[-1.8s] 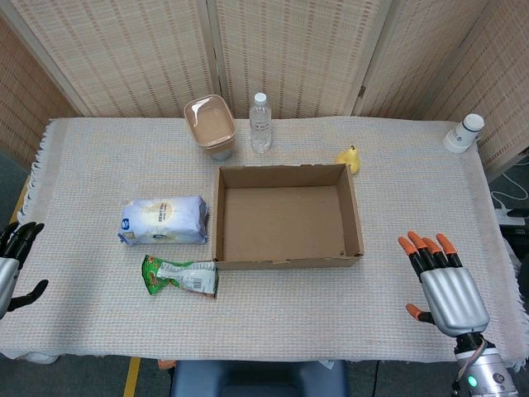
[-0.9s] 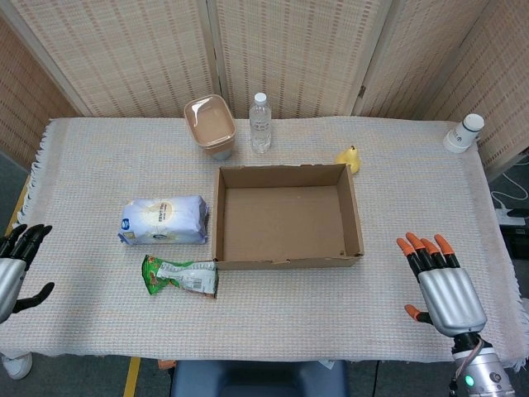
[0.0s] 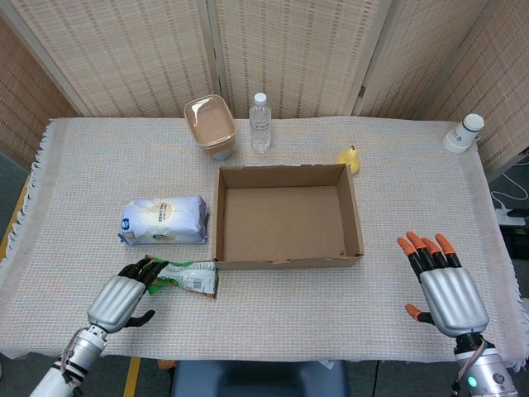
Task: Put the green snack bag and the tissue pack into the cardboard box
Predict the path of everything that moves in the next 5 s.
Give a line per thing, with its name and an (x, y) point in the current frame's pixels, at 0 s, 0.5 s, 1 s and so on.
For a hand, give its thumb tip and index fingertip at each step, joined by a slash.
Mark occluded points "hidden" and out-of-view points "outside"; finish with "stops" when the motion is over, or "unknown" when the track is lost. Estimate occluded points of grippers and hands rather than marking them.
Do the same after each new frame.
green snack bag: (180, 276) (180, 276) (180, 276) (180, 275) (178, 273) (167, 271) (179, 247) (232, 229) (265, 222) (266, 231) (261, 240)
left robot hand: (153, 313)/(167, 262) (156, 300)/(173, 254) (158, 292)/(177, 250) (161, 291)/(175, 255) (161, 287)/(169, 262) (147, 288)/(153, 261) (155, 265)/(163, 233) (208, 243)/(221, 211) (243, 237)/(254, 206) (219, 227)/(234, 185) (181, 227)/(200, 175)
right robot hand: (407, 307)/(399, 239) (410, 305)/(402, 237) (411, 304)/(405, 236) (412, 302)/(406, 235) (413, 301)/(408, 234) (413, 301)/(407, 233) (413, 301)/(408, 233) (416, 299)/(412, 231) (417, 298)/(413, 230) (415, 299)/(411, 231) (413, 301)/(408, 233)

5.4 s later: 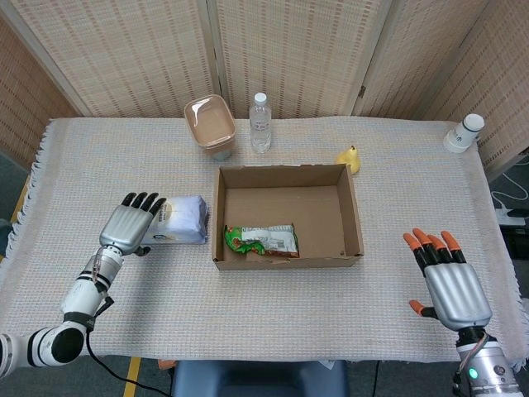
pale blue tissue pack: (164, 220) (164, 220) (164, 219) (161, 207) (151, 179) (224, 173) (294, 196) (292, 205) (272, 202) stops
left robot hand: (149, 249)/(164, 199) (152, 245)/(164, 197) (148, 241)/(158, 196) (141, 229)/(151, 187) (126, 199)/(141, 158) (191, 189)/(212, 146) (260, 209)/(283, 169) (266, 213)/(288, 171) (212, 192)/(234, 142) (105, 198)/(114, 143) (38, 259)/(40, 203)
right robot hand: (411, 303)/(405, 235) (414, 301)/(409, 233) (416, 299)/(412, 232) (416, 299)/(411, 232) (415, 299)/(411, 232) (416, 299)/(413, 230) (419, 298)/(416, 230) (420, 298)/(417, 230) (418, 300)/(414, 232) (415, 301)/(410, 233) (411, 305)/(405, 236)

